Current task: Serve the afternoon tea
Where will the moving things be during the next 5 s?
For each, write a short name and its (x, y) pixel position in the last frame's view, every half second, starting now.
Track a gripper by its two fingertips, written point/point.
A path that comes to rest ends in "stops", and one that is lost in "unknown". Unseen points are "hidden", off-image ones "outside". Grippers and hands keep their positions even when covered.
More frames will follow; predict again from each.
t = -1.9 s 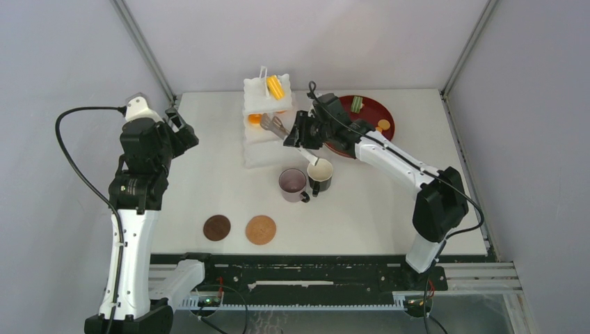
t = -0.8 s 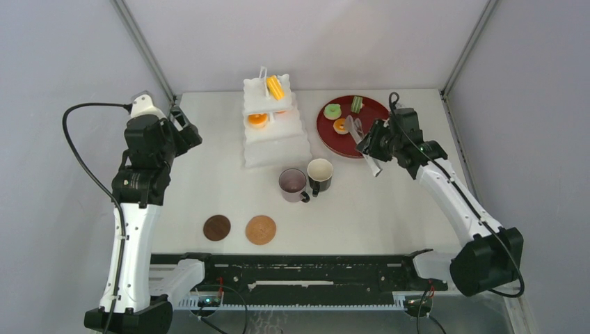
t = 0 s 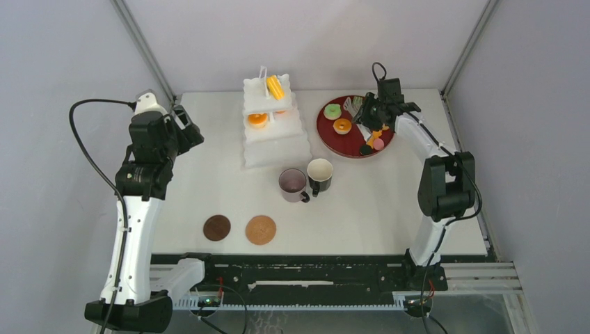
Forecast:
metal tongs: (358, 119) (353, 121) (350, 123) (349, 119) (352, 118) (346, 124) (323, 131) (313, 134) (312, 131) (322, 127) (363, 127)
green donut: (332, 112) (332, 112) (332, 112) (330, 109) (331, 105) (320, 105) (293, 114) (285, 118) stops
robot's right gripper: (353, 121)/(362, 125) (347, 122)/(356, 125) (343, 125)/(351, 129) (345, 121)/(348, 122) (353, 118)/(355, 118) (339, 126)/(341, 126) (316, 136)/(319, 137) (308, 138)/(312, 139) (306, 136)/(314, 137) (324, 131)/(333, 132) (357, 133)/(368, 135)

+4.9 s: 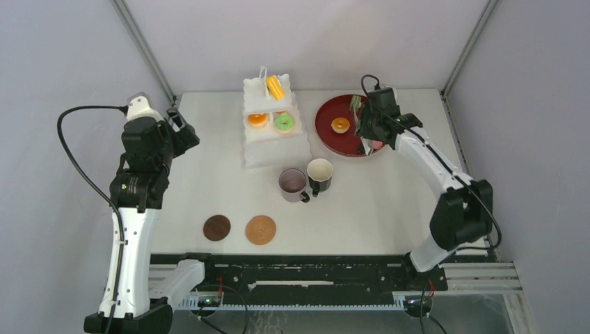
metal tongs: (363, 128) (358, 120) (355, 130) (353, 136) (353, 136) (353, 136) (352, 135) (350, 131) (353, 125) (354, 126) (361, 126)
orange glazed donut: (340, 125) (340, 125) (331, 126) stops
robot's right gripper: (358, 132)/(369, 134) (352, 122)/(364, 124) (348, 120)/(360, 122) (347, 138)/(362, 141) (344, 137)/(358, 139) (346, 137)/(361, 138) (347, 138)/(359, 140) (347, 138)/(355, 139) (349, 129)/(358, 130) (351, 128)/(358, 129) (360, 133)/(367, 134)

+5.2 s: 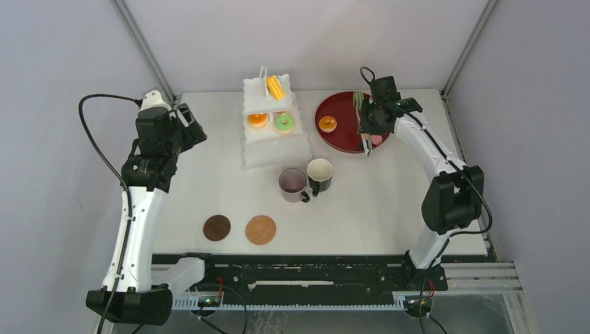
metal tongs: (363, 126) (336, 124) (307, 121) (290, 122) (286, 124) (293, 127) (305, 131) (347, 136) (375, 152) (377, 150) (367, 138)
green striped cake slice: (358, 100) (315, 89) (275, 84) (261, 91) (258, 96) stops
robot's right gripper: (361, 131)/(369, 132) (352, 131)/(361, 130) (307, 136)/(314, 131) (292, 134)/(299, 129) (289, 135)/(296, 131) (288, 134)/(299, 129) (300, 136)/(308, 132) (351, 140)/(355, 140) (374, 158)/(380, 159) (373, 157)/(379, 158) (365, 143)/(369, 144)

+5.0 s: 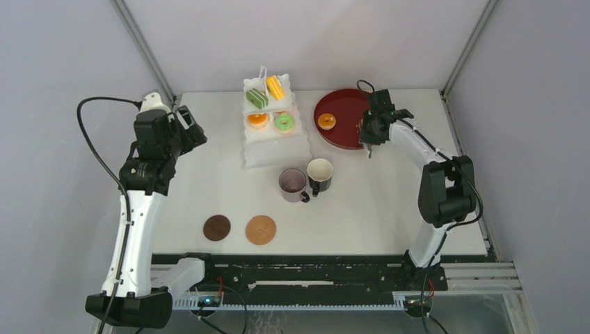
metal tongs: (366, 137) (365, 136) (364, 136) (362, 136) (358, 137) (355, 137) (355, 137) (355, 137) (358, 135) (372, 164) (383, 190)
robot's right gripper: (363, 141)/(368, 142) (363, 138)/(371, 140) (363, 141)/(374, 144) (360, 136)/(370, 138) (360, 133)/(369, 135) (352, 137)/(367, 140) (345, 139)/(360, 140) (352, 142)/(358, 142) (358, 134)/(362, 135) (380, 172)/(384, 173) (378, 183)/(397, 192)

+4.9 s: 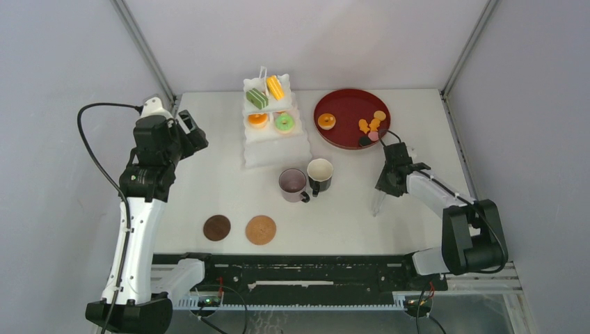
metal tongs: (383, 191) (384, 188) (382, 184) (384, 174) (379, 151) (379, 132) (375, 131) (372, 130) (372, 136) (370, 135) (370, 132)
robot's right gripper: (381, 188)/(388, 191) (375, 181)/(395, 191) (380, 180)/(389, 184) (384, 167)/(387, 168) (374, 153)/(382, 155) (373, 136)/(382, 137) (370, 135)/(378, 135) (367, 133)/(376, 134) (368, 141)/(378, 141) (365, 139)/(373, 139) (365, 138)/(373, 138)

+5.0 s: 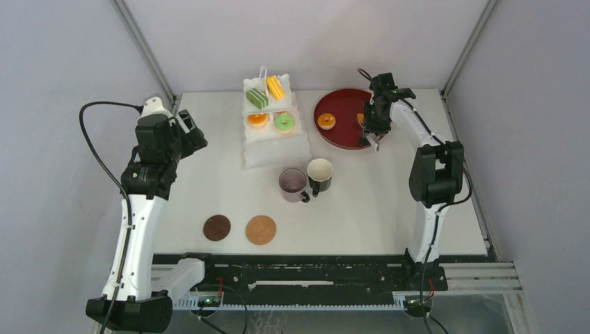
metal tongs: (370, 132) (368, 130) (362, 131) (342, 131) (330, 137) (322, 140) (317, 140) (316, 139) (316, 138) (320, 140) (348, 126)
orange fish-shaped cookie: (361, 119) (357, 115) (347, 116) (323, 116) (312, 123) (304, 128) hidden hidden hidden hidden hidden
robot's right gripper: (365, 136)/(373, 136) (365, 131)/(373, 132) (357, 132)/(365, 132) (339, 134)/(346, 134) (327, 141)/(334, 140) (318, 143)/(324, 142) (312, 140)/(318, 139) (311, 140)/(317, 140) (311, 140)/(317, 140) (320, 143)/(325, 143) (351, 129)/(354, 129)

